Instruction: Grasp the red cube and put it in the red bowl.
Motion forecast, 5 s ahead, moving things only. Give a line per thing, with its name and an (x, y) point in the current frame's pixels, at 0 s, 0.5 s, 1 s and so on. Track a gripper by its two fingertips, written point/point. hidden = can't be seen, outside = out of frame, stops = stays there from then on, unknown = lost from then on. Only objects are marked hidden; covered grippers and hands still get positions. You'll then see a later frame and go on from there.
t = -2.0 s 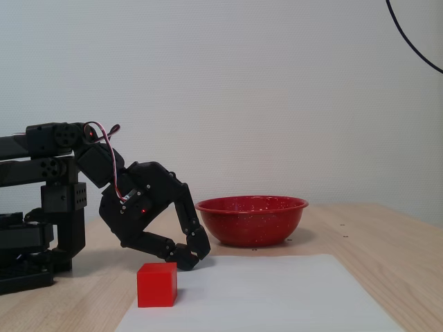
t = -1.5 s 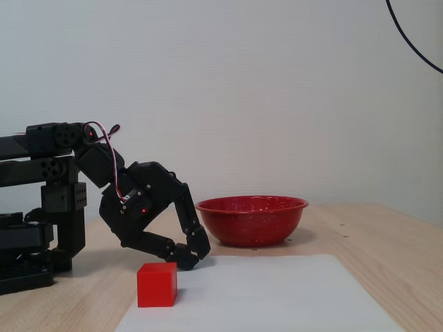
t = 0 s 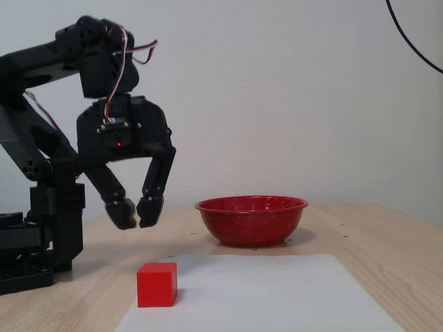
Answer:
red cube: (157, 284) (157, 284) (157, 284) (157, 284) (157, 284) (157, 284) (157, 284) (159, 284) (161, 277) (165, 240) (180, 198)
black robot gripper: (129, 228)/(145, 227) (96, 236)/(172, 226) (111, 258)/(201, 245) (124, 280)/(217, 266) (123, 295)/(216, 282) (126, 300)/(217, 287) (130, 301)/(208, 291) (136, 300)/(194, 295) (139, 292)/(184, 289) (143, 254)/(188, 252) (162, 211)/(202, 206)

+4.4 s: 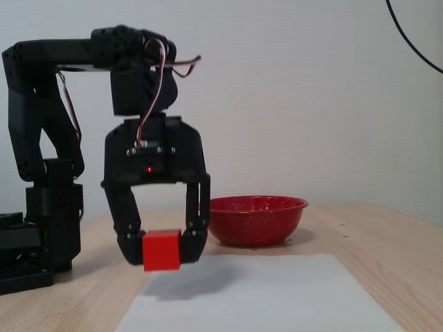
red cube: (162, 250) (176, 203) (196, 177) (227, 164) (246, 184) hidden hidden hidden hidden hidden hidden
black robot gripper: (140, 264)/(186, 261) (158, 216)/(199, 212) (180, 191)/(214, 181) (216, 180)/(241, 162) (237, 200)/(257, 180) (240, 211)/(260, 191) (241, 197)/(256, 183) (242, 177)/(251, 172) (243, 169)/(252, 163) (222, 206)/(233, 198) (213, 245)/(222, 236)

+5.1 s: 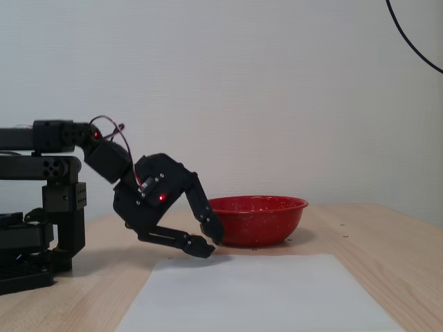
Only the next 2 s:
black robot gripper: (211, 253)/(219, 243) (208, 251)/(216, 242) (195, 263)/(205, 256) stops

